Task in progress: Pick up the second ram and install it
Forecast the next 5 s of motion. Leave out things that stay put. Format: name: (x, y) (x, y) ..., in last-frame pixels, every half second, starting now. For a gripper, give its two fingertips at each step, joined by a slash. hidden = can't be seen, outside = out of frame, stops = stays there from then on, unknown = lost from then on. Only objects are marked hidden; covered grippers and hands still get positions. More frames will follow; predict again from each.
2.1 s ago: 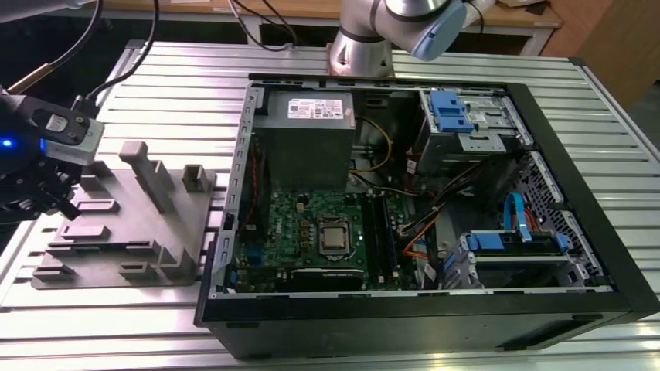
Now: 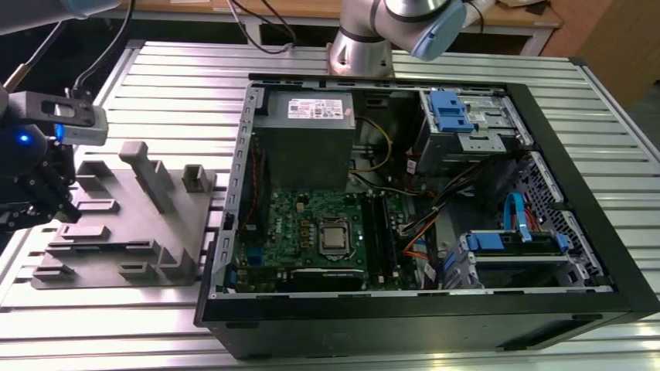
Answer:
gripper: (75, 230)/(75, 230) (74, 230)/(74, 230) (77, 232)/(77, 232) (79, 234)/(79, 234) (81, 238)/(81, 238) (83, 241)/(83, 241) (85, 243)/(85, 243) (87, 245)/(87, 245) (89, 245)/(89, 245) (91, 247)/(91, 247) (94, 249)/(94, 249)

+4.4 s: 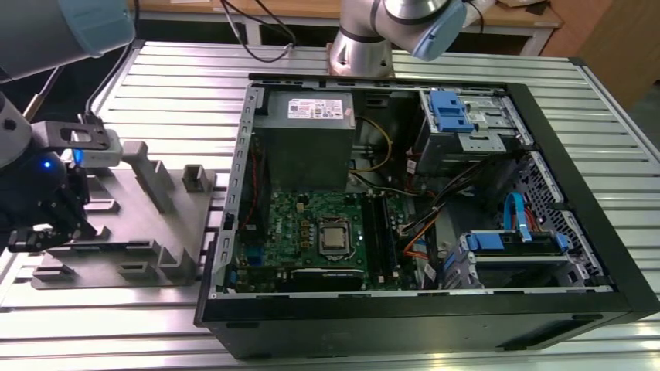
gripper: (91, 246)/(91, 246) (93, 248)/(93, 248) (94, 249)/(94, 249) (95, 249)/(95, 249) (95, 249)/(95, 249) (97, 244)/(93, 255) (98, 242)/(92, 258) stops

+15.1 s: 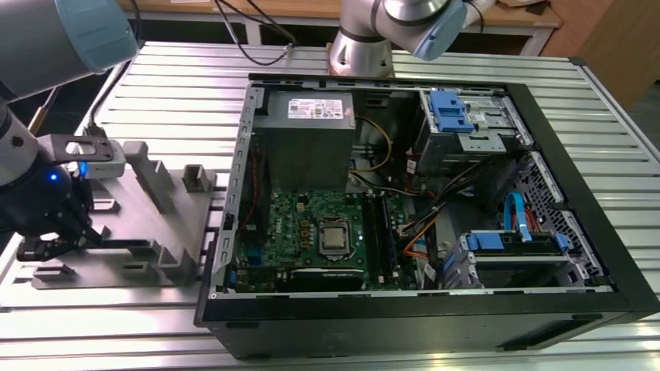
RAM stick: (98, 244) (93, 239) (88, 234) (84, 229) (79, 225) (73, 218) (65, 211) (56, 202) (47, 193) (38, 185) (28, 174)
gripper: (95, 251)/(95, 251) (90, 247)/(90, 247) (85, 242)/(85, 242) (79, 237)/(79, 237) (73, 232)/(73, 232) (66, 227)/(66, 227) (58, 220)/(58, 220) (49, 213)/(49, 213) (38, 203)/(38, 203) (27, 194)/(27, 194) (14, 183)/(14, 183)

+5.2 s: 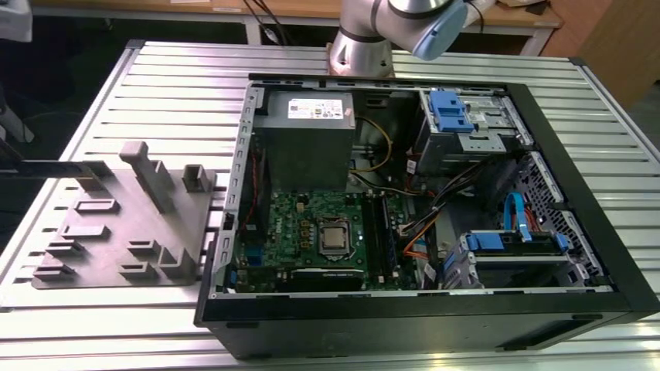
RAM stick: (23, 169) (11, 158) (4, 144) (0, 131) (0, 131) (0, 131) (5, 131) (26, 131) (49, 132) (69, 132) (89, 132)
gripper: (9, 179)/(9, 179) outside outside outside outside outside outside (8, 142)/(8, 142) (33, 142)/(33, 142) (56, 142)/(56, 142) (77, 141)/(77, 141)

